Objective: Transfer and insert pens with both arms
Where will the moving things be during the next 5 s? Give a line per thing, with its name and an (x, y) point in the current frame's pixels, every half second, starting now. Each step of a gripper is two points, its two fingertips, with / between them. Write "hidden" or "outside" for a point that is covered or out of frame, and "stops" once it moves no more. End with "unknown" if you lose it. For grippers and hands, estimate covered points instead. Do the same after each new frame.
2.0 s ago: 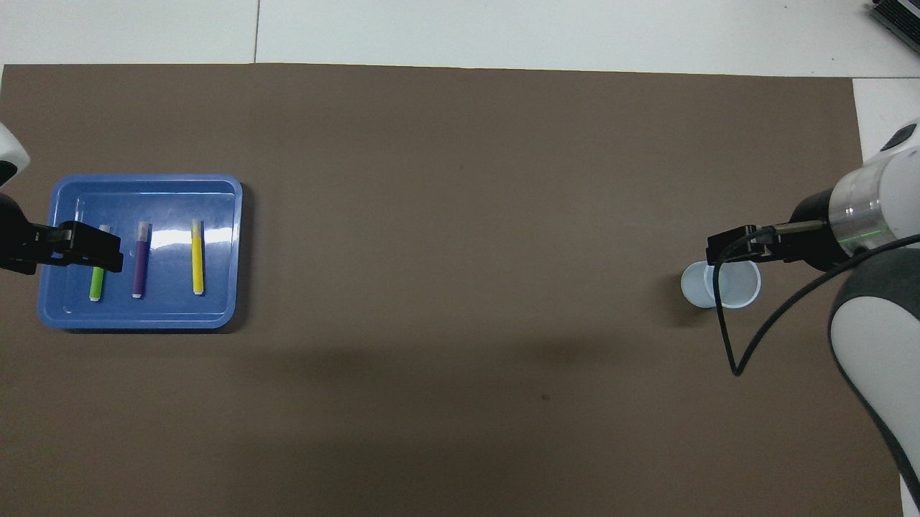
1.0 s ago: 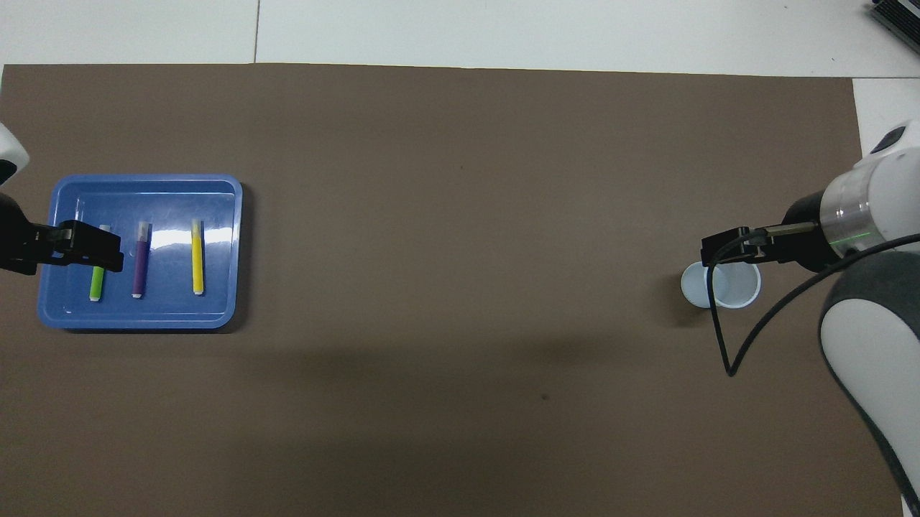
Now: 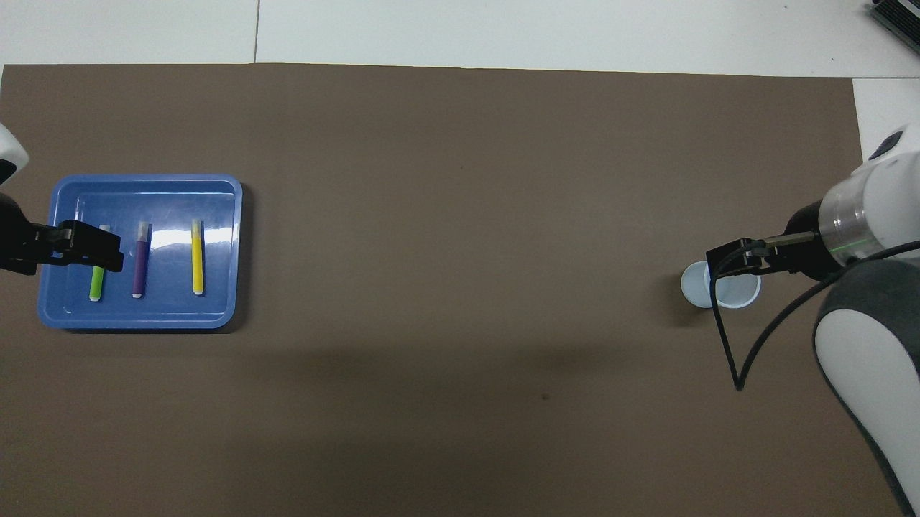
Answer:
robot's left gripper: (114, 262)/(31, 265) (101, 255)/(19, 261) (106, 248)/(28, 256) (142, 247)/(73, 254) (160, 250)/(96, 256) (174, 257)/(115, 264) (181, 266)/(125, 274) (202, 268)/(150, 275) (219, 265)/(169, 270) (217, 261)/(181, 265) (205, 260)/(193, 261)
robot's right gripper: (788, 264)/(715, 270) (789, 263)/(715, 269) (779, 264)/(707, 269) (732, 265)/(666, 270) (657, 282)/(595, 277) (610, 299)/(552, 287) (577, 302)/(522, 288) (559, 305)/(505, 290) stops

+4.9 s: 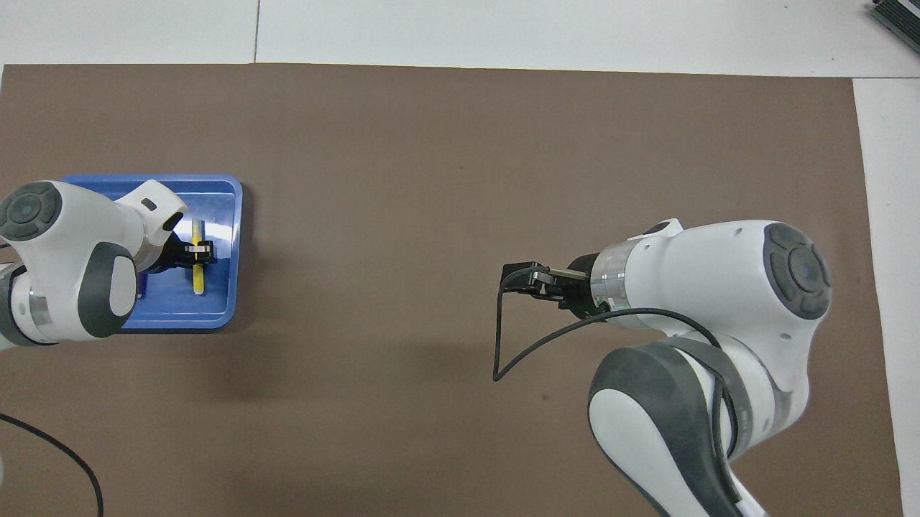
yellow pen: (197, 257) (195, 257) (181, 249) (172, 232) (190, 214) (221, 210) (270, 225) (293, 236) (296, 241) stops
robot's left gripper: (205, 260)/(193, 261) (203, 261)/(191, 262) (189, 254)/(176, 256) (180, 233)/(167, 239) (195, 205)/(187, 218) (223, 198)/(221, 215) (291, 217)/(290, 234) (303, 226)/(303, 244) (305, 233)/(305, 250) stops
robot's right gripper: (558, 300)/(504, 285) (558, 300)/(504, 285) (558, 300)/(504, 285) (558, 300)/(504, 285) (557, 301)/(503, 285) (502, 302)/(453, 277) (450, 274)/(406, 236) (380, 277)/(335, 236) (368, 256)/(325, 211) (346, 243)/(313, 210) (334, 248)/(305, 221)

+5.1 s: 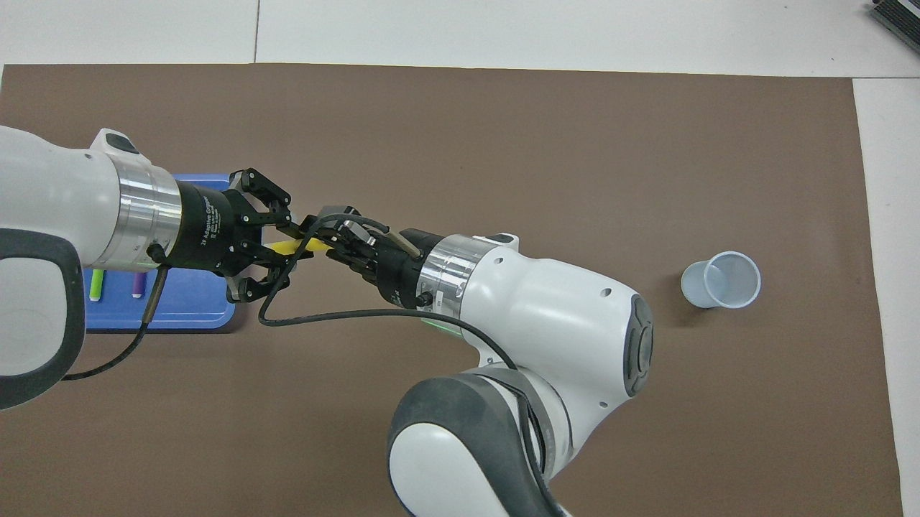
yellow pen: (298, 246) (296, 246) (296, 246) (307, 250) (435, 265) (582, 281) hidden hidden (722, 277) hidden (717, 281)
robot's left gripper: (307, 236)/(307, 253) (305, 235)/(305, 253) (305, 232)/(305, 257) (296, 206)/(293, 282) (256, 215)/(240, 289) (191, 226)/(155, 290) (137, 244)/(85, 285) (85, 271)/(20, 291) (98, 268)/(35, 281) (119, 249)/(64, 260) (140, 236)/(91, 244)
robot's right gripper: (330, 247)/(305, 225) (325, 239)/(316, 231) (326, 238)/(317, 230) (332, 243)/(323, 235) (447, 253)/(436, 252) (597, 266)/(587, 270) (751, 258)/(742, 266) (748, 253)/(740, 261) (749, 245)/(729, 264) (743, 236)/(701, 276) (697, 246)/(651, 278)

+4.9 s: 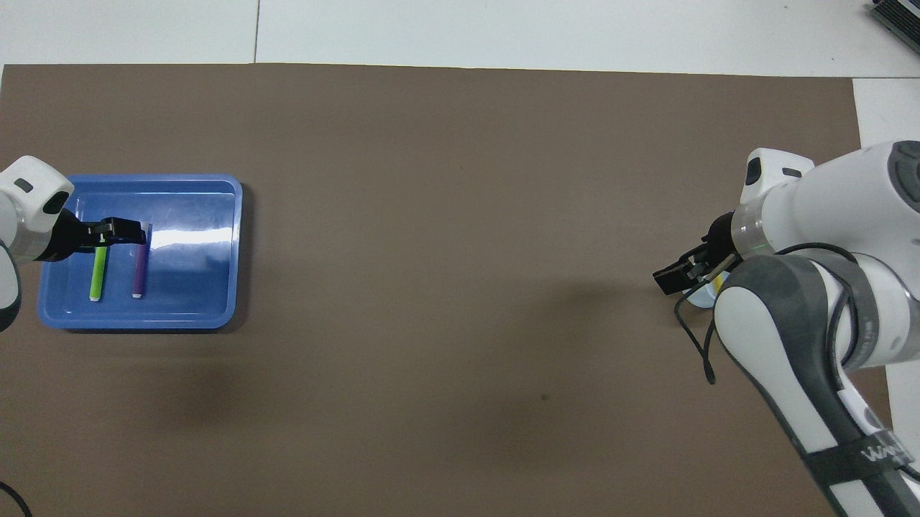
purple pen: (141, 260) (141, 260) (141, 260) (141, 260) (138, 265) (130, 264) (116, 253) (122, 236) (148, 216) (199, 213) (233, 234)
robot's left gripper: (138, 236)/(89, 245) (144, 235)/(96, 239) (155, 238)/(112, 241) (151, 243)/(125, 246) (141, 249)/(132, 250) (133, 250)/(124, 251) (113, 237)/(102, 240) (115, 214)/(106, 223) (137, 201)/(133, 213) (190, 203)/(189, 216) (228, 230)/(227, 244)
robot's right gripper: (705, 243)/(661, 277) (655, 261)/(604, 278) (619, 277)/(566, 279) (576, 285)/(523, 271) (572, 285)/(520, 268) (556, 288)/(504, 266) (545, 286)/(495, 259) (536, 286)/(487, 259) (504, 288)/(456, 259) (443, 289)/(399, 249) (358, 291)/(310, 247)

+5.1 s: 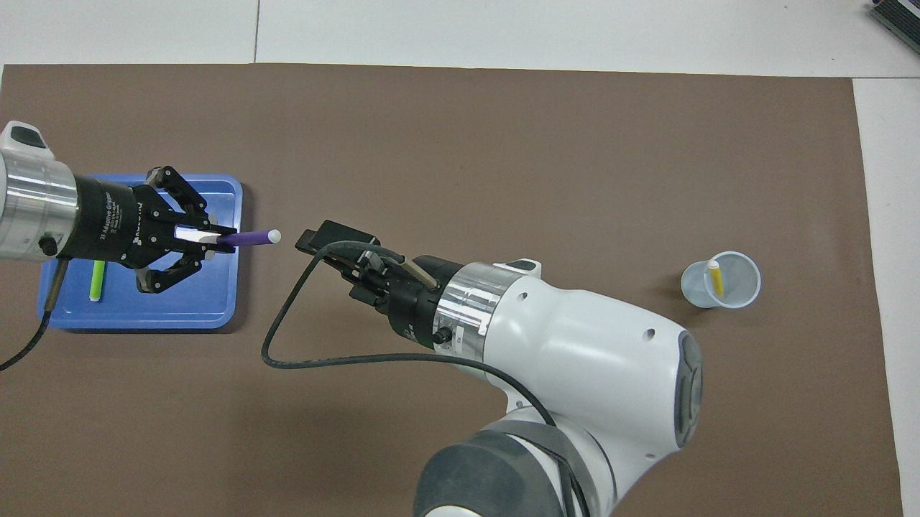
purple pen: (237, 238) (251, 256) (267, 264) (272, 266) (272, 266) (272, 267) (273, 268) (273, 269) (273, 270) (294, 269) (389, 267)
robot's left gripper: (229, 233)/(228, 246) (257, 250)/(257, 264) (262, 258)/(261, 271) (262, 261)/(261, 274) (262, 261)/(261, 274) (261, 261)/(261, 275) (261, 262)/(261, 276) (260, 266)/(260, 279) (259, 264)/(259, 280) (243, 231)/(243, 297) (206, 253)/(184, 314)
robot's right gripper: (352, 286)/(303, 241) (299, 278)/(245, 238) (308, 257)/(264, 225) (307, 252)/(272, 229) (304, 259)/(270, 237) (300, 258)/(277, 243) (295, 262)/(271, 248) (290, 259)/(280, 253) (290, 259)/(280, 253) (299, 262)/(288, 258) (388, 256)/(377, 256)

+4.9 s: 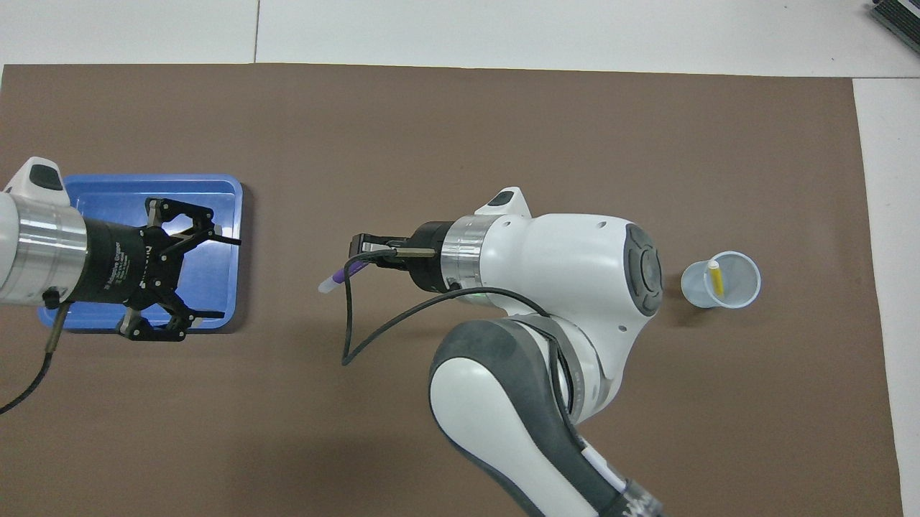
purple pen: (354, 267) (482, 266) hidden hidden hidden hidden hidden hidden hidden hidden hidden
robot's left gripper: (233, 243)/(218, 309) (134, 284)/(94, 323) (67, 297)/(11, 310) (53, 280)/outside (81, 254)/(33, 256) (99, 245)/(54, 245) (115, 244)/(74, 243) (108, 248)/(70, 246) (110, 248)/(83, 246) (97, 245)/(87, 245) (93, 247)/(83, 247)
robot's right gripper: (363, 252)/(352, 251) (484, 252)/(474, 254) (652, 247)/(644, 255) (722, 232)/(715, 242) (731, 237)/(725, 246) (724, 246)/(717, 254) (734, 240)/(707, 268) (707, 239)/(664, 277) (675, 249)/(627, 275) (627, 269)/(575, 278) (613, 276)/(560, 277)

